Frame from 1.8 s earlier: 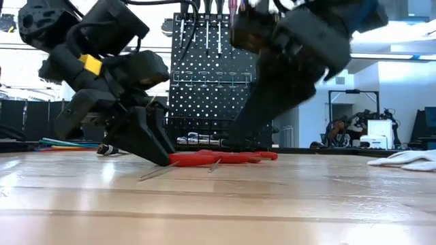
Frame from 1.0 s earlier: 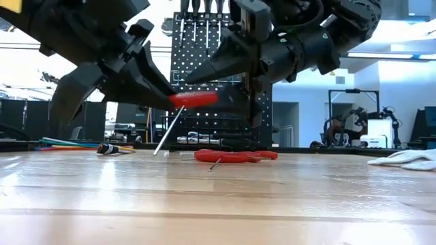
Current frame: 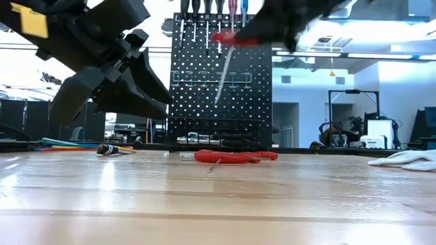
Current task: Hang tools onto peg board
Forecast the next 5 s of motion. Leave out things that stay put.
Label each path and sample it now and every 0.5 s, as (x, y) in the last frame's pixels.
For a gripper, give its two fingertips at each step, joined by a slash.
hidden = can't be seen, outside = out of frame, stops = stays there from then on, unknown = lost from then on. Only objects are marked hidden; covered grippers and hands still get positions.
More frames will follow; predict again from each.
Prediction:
red T-handle hex key: (232, 52) (244, 42) (248, 52) (247, 71) (247, 77) stops
red T-handle hex key: (221, 159) (221, 159) (221, 159) (221, 159) (221, 159) (221, 159) (221, 159) (221, 160) (221, 142) (221, 120) (220, 97)
robot's left gripper: (171, 102)/(165, 116) (173, 103)/(168, 117) (172, 105)/(167, 119) (171, 106)/(166, 120) (170, 106)/(165, 120) (170, 133)/(161, 143) (214, 122)/(214, 129) (217, 152)/(213, 158) (207, 174)/(205, 177) (205, 124)/(203, 130) (209, 78)/(208, 85)
robot's right gripper: (236, 43)/(238, 46) (262, 14)/(263, 15) (249, 44)/(250, 44) (248, 64)/(250, 64) (258, 49)/(266, 50) (296, 73)/(297, 77) (300, 107)/(292, 119) (293, 104)/(286, 118) (291, 101)/(284, 115) (255, 130)/(263, 147) (215, 69)/(216, 97)

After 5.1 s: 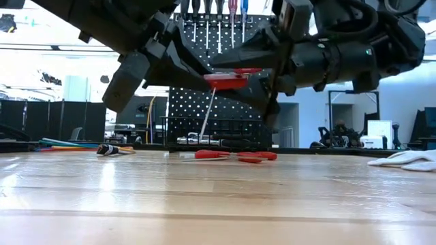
red T-handle hex key: (220, 93) (219, 78) (223, 62) (227, 47) (230, 44) (231, 60) (233, 76) stops
robot's left gripper: (209, 78)/(207, 85) (205, 80)/(202, 97) (168, 124)/(165, 146) (172, 120)/(169, 142) (172, 121)/(169, 142) (172, 120)/(169, 142) (172, 120)/(169, 142) (172, 125)/(168, 147) (172, 132)/(167, 153) (175, 136)/(172, 155) (172, 139)/(169, 158)
robot's right gripper: (210, 63)/(211, 89) (211, 62)/(212, 68) outside (226, 20)/(229, 20) (226, 35)/(229, 35) (229, 58)/(232, 58) (223, 62)/(232, 63) (228, 32)/(237, 34) (271, 28)/(271, 34) (277, 154)/(282, 154) (249, 170)/(252, 169)

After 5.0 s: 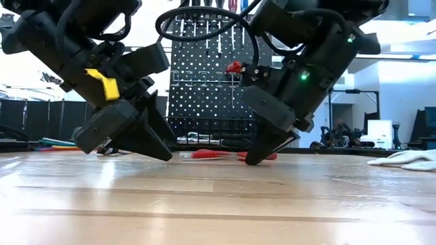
red T-handle hex key: (241, 159) hidden hidden hidden hidden hidden hidden (199, 16) (200, 30) (199, 27) (216, 19)
robot's left gripper: (172, 139)/(169, 158) (160, 98)/(161, 113) (167, 57)/(167, 47) outside outside outside outside (198, 30)/(198, 30) (191, 61)/(191, 61) (191, 61)/(191, 61) (185, 72)/(189, 75)
robot's right gripper: (249, 170)/(252, 169) (228, 146)/(228, 146) (214, 25)/(214, 25) outside outside outside outside (233, 35)/(239, 46) (212, 29)/(224, 37) (202, 22)/(205, 23) outside

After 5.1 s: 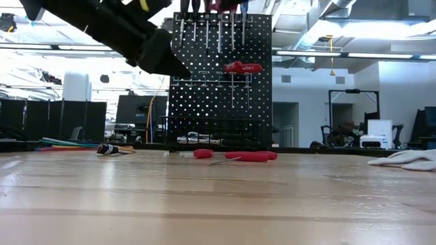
red T-handle hex key: (221, 18) (220, 36) (221, 51) (222, 63) (221, 73) (220, 76) stops
red T-handle hex key: (243, 158) (243, 158) (243, 158) (243, 158) (243, 158) (243, 158) (243, 158) (241, 157) (228, 146) (212, 112) (211, 108)
robot's left gripper: (185, 73)/(189, 75) (185, 75)/(189, 77) (185, 75)/(189, 77) (187, 76)/(190, 78) (186, 76)/(190, 78) (187, 76)/(190, 78) (196, 95)/(199, 96) (200, 118)/(202, 121) (206, 118)/(205, 123) (210, 110)/(205, 117) (209, 107)/(206, 111)
robot's right gripper: (222, 6)/(224, 6) (218, 32)/(220, 32) (220, 42)/(223, 42) (218, 49)/(223, 50) (215, 19)/(224, 22) (274, 39)/(264, 43) (265, 127)/(265, 128) (250, 167)/(256, 166) (236, 145)/(236, 143) (220, 113)/(221, 111) (221, 112)/(222, 110)

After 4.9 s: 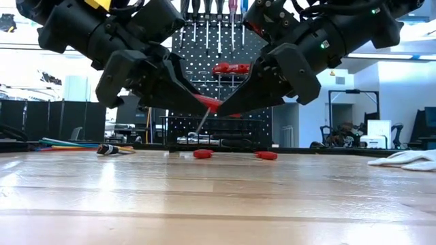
red T-handle hex key: (212, 109) (198, 92) (169, 63) (154, 46) (173, 33) (184, 31) (189, 29) (190, 31) (191, 33) (191, 31) (185, 27)
robot's left gripper: (209, 108)/(206, 112) (207, 96)/(206, 100) (168, 54)/(170, 61) (142, 33)/(144, 39) (172, 23)/(173, 28) (179, 22)/(179, 30) (187, 14)/(186, 23) (179, 35)/(178, 52) (177, 23)/(176, 16) (183, 20)/(182, 13) (183, 21)/(183, 19)
robot's right gripper: (220, 112)/(221, 110) (233, 131)/(236, 123) (255, 144)/(258, 134) (256, 145)/(258, 134) (222, 94)/(226, 90) (202, 14)/(205, 32) (196, 10)/(195, 23) (198, 22)/(198, 25) (198, 19)/(198, 21) (198, 16)/(198, 19) (199, 20)/(199, 25)

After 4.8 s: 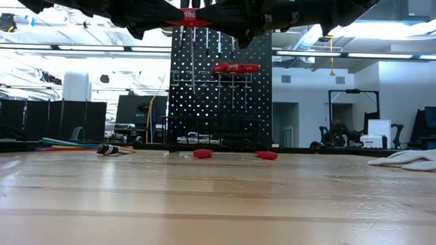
red T-handle hex key: (191, 30) (177, 23) (164, 16) (173, 39) (173, 37) (173, 44) (174, 63) (171, 80) (171, 84) (169, 79) (167, 73)
robot's left gripper: (184, 20)/(184, 18) (165, 29)/(166, 29) (159, 5)/(161, 5) (169, 36)/(170, 36) (163, 24)/(165, 24) (168, 43)/(170, 43) (168, 56)/(169, 56) (160, 55)/(168, 55) (140, 69)/(144, 72) (161, 84)/(166, 88) (166, 85)/(168, 86)
robot's right gripper: (198, 17)/(198, 19) (229, 50)/(231, 60) (240, 65)/(239, 72) (238, 66)/(238, 73) (238, 66)/(238, 73) (237, 65)/(237, 72) (237, 65)/(237, 72) (239, 66)/(238, 73) (235, 95)/(235, 99) (233, 92)/(234, 96) (234, 91)/(234, 95)

